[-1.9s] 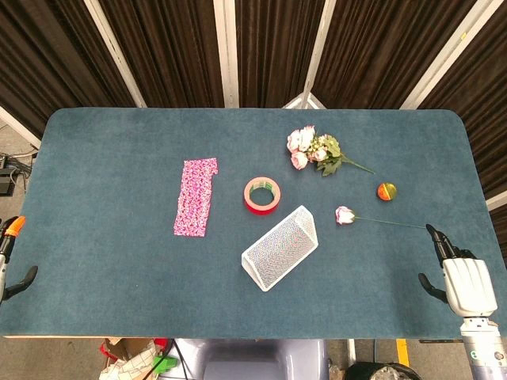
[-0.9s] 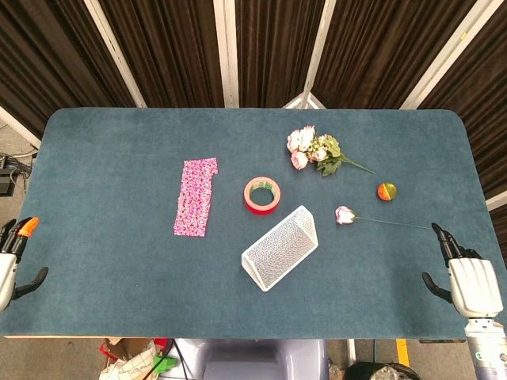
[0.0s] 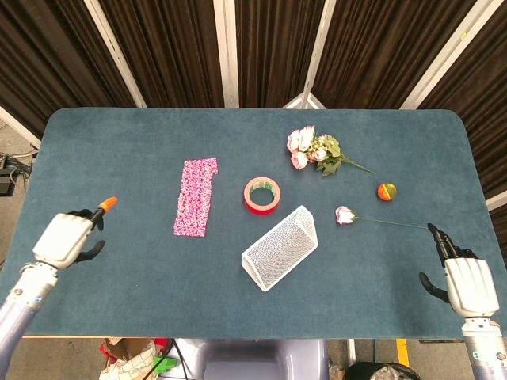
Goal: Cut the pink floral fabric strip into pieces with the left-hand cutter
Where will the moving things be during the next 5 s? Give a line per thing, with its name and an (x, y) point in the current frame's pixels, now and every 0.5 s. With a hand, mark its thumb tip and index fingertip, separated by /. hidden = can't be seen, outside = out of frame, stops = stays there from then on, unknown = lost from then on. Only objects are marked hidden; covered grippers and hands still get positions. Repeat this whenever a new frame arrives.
pink patterned card: (190, 226) (190, 226) (190, 226) (190, 226) (190, 226) (187, 224) (166, 226) (141, 226) (135, 228) stops
left robot hand: (103, 242)/(116, 199) (135, 235)/(156, 207) (158, 241)/(176, 218) (169, 249)/(187, 227) (172, 251)/(189, 230) (168, 252)/(185, 228) (149, 255)/(166, 230) (124, 257)/(140, 231) (105, 254)/(120, 227) (128, 246)/(144, 220) (158, 244)/(174, 221)

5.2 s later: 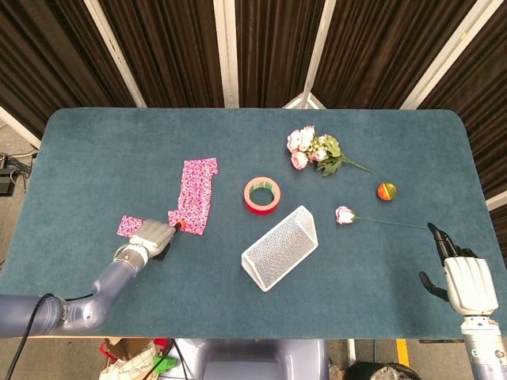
pink patterned card: (185, 221) (185, 220) (181, 227) (174, 234) (173, 236) (173, 236) (173, 236) (173, 238) (175, 245) (177, 250) (183, 261)
left robot hand: (169, 245)/(184, 223) (172, 247)/(188, 222) (167, 255)/(183, 231) (161, 262)/(178, 238) (162, 272)/(179, 246) (160, 271)/(179, 245) (155, 254)/(172, 230) (152, 252)/(168, 229) (152, 262)/(170, 236) (155, 268)/(173, 242) (159, 277)/(178, 251)

